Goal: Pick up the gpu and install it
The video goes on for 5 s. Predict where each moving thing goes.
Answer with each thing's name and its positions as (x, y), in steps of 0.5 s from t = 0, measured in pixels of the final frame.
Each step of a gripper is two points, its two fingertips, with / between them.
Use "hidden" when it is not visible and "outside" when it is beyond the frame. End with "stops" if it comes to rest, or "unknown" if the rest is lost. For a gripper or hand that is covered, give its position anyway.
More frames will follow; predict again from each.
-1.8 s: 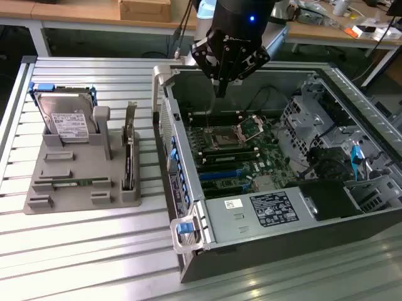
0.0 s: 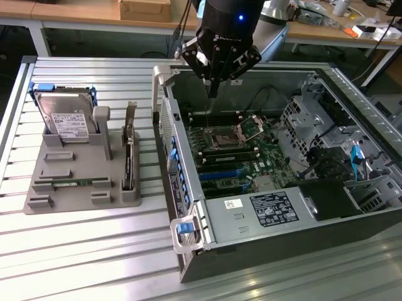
gripper: (211, 95)/(211, 95) (210, 95)/(210, 95) (209, 95)/(208, 95) (202, 95)/(202, 95) (201, 95)/(200, 95) (198, 95)/(197, 95) (194, 95)/(193, 95) (189, 95)/(189, 95) (185, 95)/(184, 95) (181, 96)/(180, 96) (177, 96)/(177, 96)

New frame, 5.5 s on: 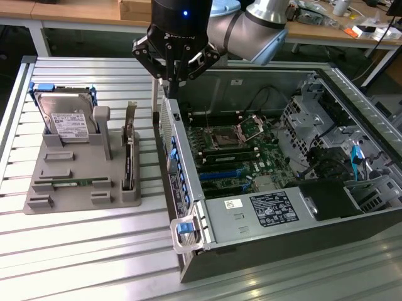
gripper: (173, 96)/(173, 96) (169, 96)/(168, 96) (164, 96)/(164, 96) (161, 96)/(160, 96) (157, 96)/(156, 96) (154, 96)/(153, 96) (147, 96)/(147, 96) (143, 97)/(143, 97) (142, 97)/(141, 97) (141, 97)/(141, 97) (149, 97)/(133, 96)

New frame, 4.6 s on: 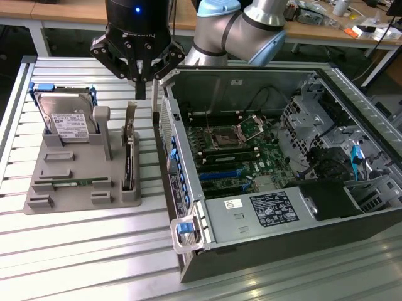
gripper: (142, 97)/(141, 97) (149, 97)/(133, 96) (149, 98)/(133, 98) (149, 101)/(133, 101) (149, 103)/(132, 103) (148, 106)/(132, 106) (147, 107)/(131, 107) (147, 109)/(131, 109) (147, 111)/(131, 111) stops

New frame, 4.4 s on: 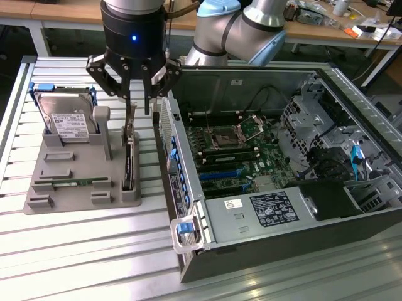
gripper: (147, 112)/(131, 112) (146, 113)/(130, 113) (146, 114)/(130, 114) (145, 115)/(129, 115) (145, 116)/(129, 116) (145, 117)/(129, 118) (144, 118)/(129, 118) (144, 120)/(128, 120) (143, 121)/(128, 121) stops

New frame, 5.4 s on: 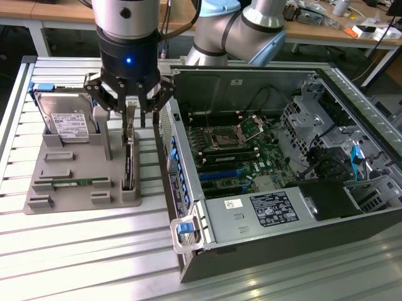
gripper: (143, 125)/(127, 125) (143, 126)/(127, 126) (141, 127)/(126, 128) (139, 129)/(124, 129) (139, 131)/(124, 131) (139, 132)/(124, 133) (139, 134)/(124, 134) (139, 135)/(124, 135) stops

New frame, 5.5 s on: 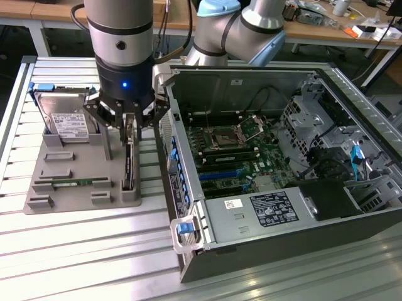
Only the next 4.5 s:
gripper: (139, 139)/(125, 139) (139, 140)/(125, 140) (139, 141)/(125, 141) (139, 142)/(125, 142) (139, 143)/(125, 144) (139, 145)/(125, 145) (139, 146)/(125, 146) (138, 148)/(124, 148) (138, 151)/(124, 152) (138, 154)/(125, 154)

